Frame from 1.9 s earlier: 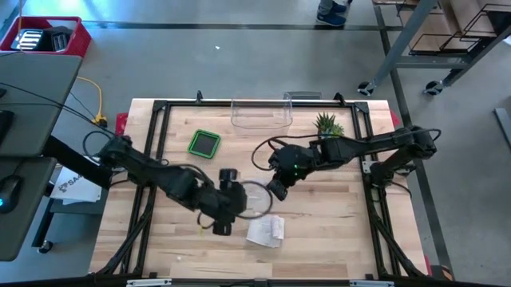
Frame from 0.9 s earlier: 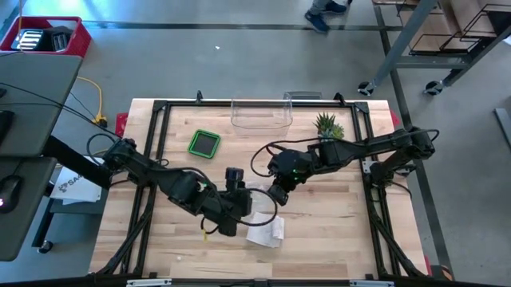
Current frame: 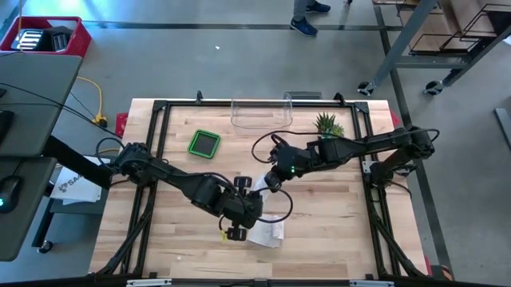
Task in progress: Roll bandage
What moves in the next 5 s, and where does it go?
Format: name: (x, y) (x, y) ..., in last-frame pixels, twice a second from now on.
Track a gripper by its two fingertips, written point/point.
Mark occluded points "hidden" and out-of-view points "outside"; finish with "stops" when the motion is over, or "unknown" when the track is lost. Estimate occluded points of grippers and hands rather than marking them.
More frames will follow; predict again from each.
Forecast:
clear plastic bag: (263, 192) (262, 190) (256, 191) (255, 190) (255, 189) (256, 183) (259, 178) (258, 175) (251, 173) (228, 185) (219, 197)
robot's left gripper: (252, 213)/(252, 214) (251, 218)/(251, 218) (245, 193)/(245, 194) (243, 174)/(246, 185) (247, 174)/(251, 186) (245, 175)/(247, 186) (245, 171)/(245, 171) (239, 158)/(239, 158) (228, 162)/(228, 162) (216, 180)/(216, 180) (202, 204)/(202, 204)
robot's right gripper: (267, 173)/(267, 173) (265, 164)/(265, 164) (267, 171)/(267, 171) (268, 176)/(268, 176) (268, 179)/(268, 179) (266, 181)/(266, 181) (265, 188)/(265, 188) (268, 194)/(268, 192) (276, 188)/(281, 179) (296, 206)/(302, 199) (285, 233)/(292, 232)

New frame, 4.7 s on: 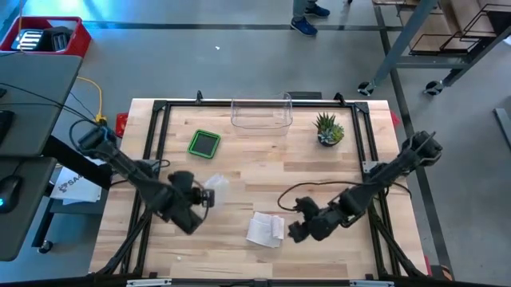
clear plastic bag: (215, 192) (221, 201) (221, 201) (218, 202) (200, 199) (229, 196) (228, 184) (250, 187) (265, 184) (280, 181) (285, 181)
robot's left gripper: (201, 189)/(201, 189) (204, 203)/(204, 203) (205, 202)/(205, 202) (195, 207)/(195, 207) (183, 198)/(183, 198) (209, 198)/(209, 198) (210, 180)/(210, 180) (240, 186)/(240, 186) (246, 183)/(246, 183) (260, 180)/(260, 180) (272, 181)/(272, 181)
robot's right gripper: (290, 231)/(297, 228) (285, 231)/(292, 229) (276, 227)/(283, 224) (274, 230)/(287, 226) (283, 245)/(297, 240) (291, 250)/(305, 244) (285, 244)/(299, 240) (255, 210)/(266, 208) (263, 197)/(274, 195) (276, 183)/(293, 183) (283, 181)/(301, 182)

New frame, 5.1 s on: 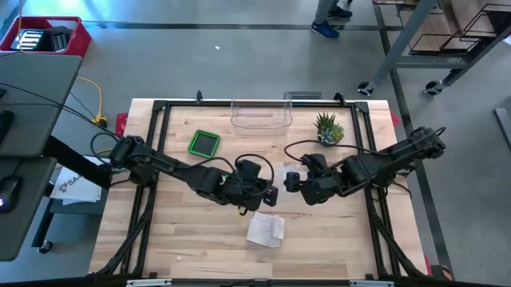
clear plastic bag: (285, 181) (283, 180) (279, 175) (244, 167) (241, 166) (238, 165) (236, 165) (236, 168) (235, 172) (229, 180) (224, 189)
robot's left gripper: (272, 180)/(272, 180) (272, 180)/(273, 180) (251, 170)/(257, 173) (213, 183)/(221, 185) (226, 189)/(235, 191) (228, 181)/(237, 183) (226, 178)/(235, 179) (220, 179)/(220, 179) (219, 178)/(219, 178) (216, 179)/(216, 179) (194, 201)/(194, 201)
robot's right gripper: (285, 182)/(302, 183) (295, 180)/(295, 180) (293, 174)/(293, 174) (257, 166)/(257, 166) (245, 162)/(245, 162) (245, 163)/(245, 163) (244, 162)/(244, 162) (243, 169)/(243, 169) (251, 177)/(251, 177) (248, 177)/(252, 175) (270, 184)/(276, 179)

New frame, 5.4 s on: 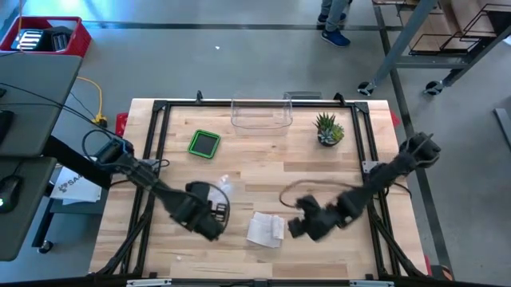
clear plastic bag: (220, 195) (230, 193) (227, 194) (227, 194) (228, 193) (230, 194) (231, 196) (232, 198) stops
robot's left gripper: (206, 207)/(206, 207) (212, 204)/(212, 204) (211, 207)/(211, 207) (216, 210)/(216, 210) (216, 210)/(216, 210) (217, 208)/(217, 208) (216, 211)/(216, 211) (218, 213)/(218, 213) stops
robot's right gripper: (288, 226)/(296, 223) (288, 241)/(296, 240) (273, 228)/(282, 228) (269, 223)/(277, 221) (266, 239)/(280, 229) (270, 236)/(288, 237) (270, 231)/(290, 233) (269, 235)/(288, 233) stops

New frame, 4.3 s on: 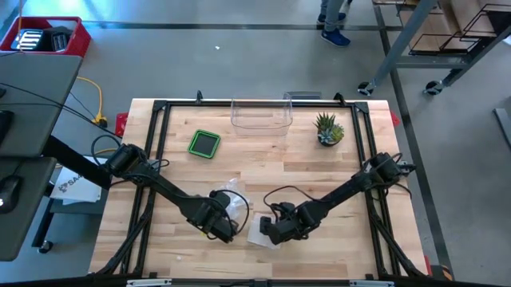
clear plastic bag: (234, 200) (234, 201) (235, 201) (241, 198) (260, 198) (278, 204) (283, 206) (287, 208) (290, 210) stops
white bandage: (266, 231) (267, 231) (268, 230) (272, 231) (271, 232) (275, 226) (287, 213) (291, 215) (293, 218) stops
robot's left gripper: (219, 215)/(219, 215) (219, 215)/(219, 215) (219, 215)/(219, 215) (229, 215)/(229, 215) (252, 210)/(252, 210) (262, 225)/(262, 225) (280, 225)/(280, 225) (289, 220)/(289, 220) (285, 230)/(285, 230) (283, 238)/(283, 238) (291, 225)/(291, 225)
robot's right gripper: (265, 232)/(284, 235) (267, 232)/(286, 234) (271, 236)/(288, 236) (283, 236)/(284, 236) (266, 233)/(266, 232) (280, 220)/(281, 220) (279, 211)/(280, 211) (288, 209)/(289, 209) (293, 224)/(295, 224) (298, 223)/(299, 223) (292, 217)/(293, 216)

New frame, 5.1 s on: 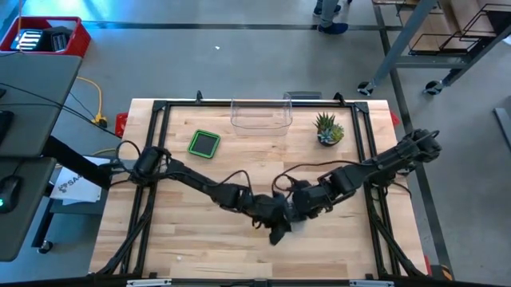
clear plastic bag: (293, 212) (295, 213) (294, 212) (293, 207) (292, 206) (290, 207) (289, 208) (271, 220) stops
white bandage: (295, 217) (303, 219) (302, 215) (298, 209) (297, 208) (297, 209) (296, 209) (284, 212) (283, 212) stops
robot's left gripper: (294, 232)/(294, 232) (296, 233)/(296, 233) (298, 230)/(298, 230) (304, 220)/(304, 220) (306, 216)/(306, 216) (303, 215)/(305, 223) (290, 216)/(292, 229) (264, 215)/(266, 229) (248, 217)/(252, 224) (266, 219)/(266, 220) (269, 219)/(269, 219)
robot's right gripper: (293, 217)/(295, 217) (307, 223)/(309, 222) (309, 216)/(310, 215) (296, 209)/(298, 209) (295, 209)/(296, 208) (295, 207)/(296, 207) (295, 207)/(297, 206) (287, 212)/(289, 211) (286, 212)/(287, 211) (284, 212)/(286, 211) (278, 216)/(280, 216)

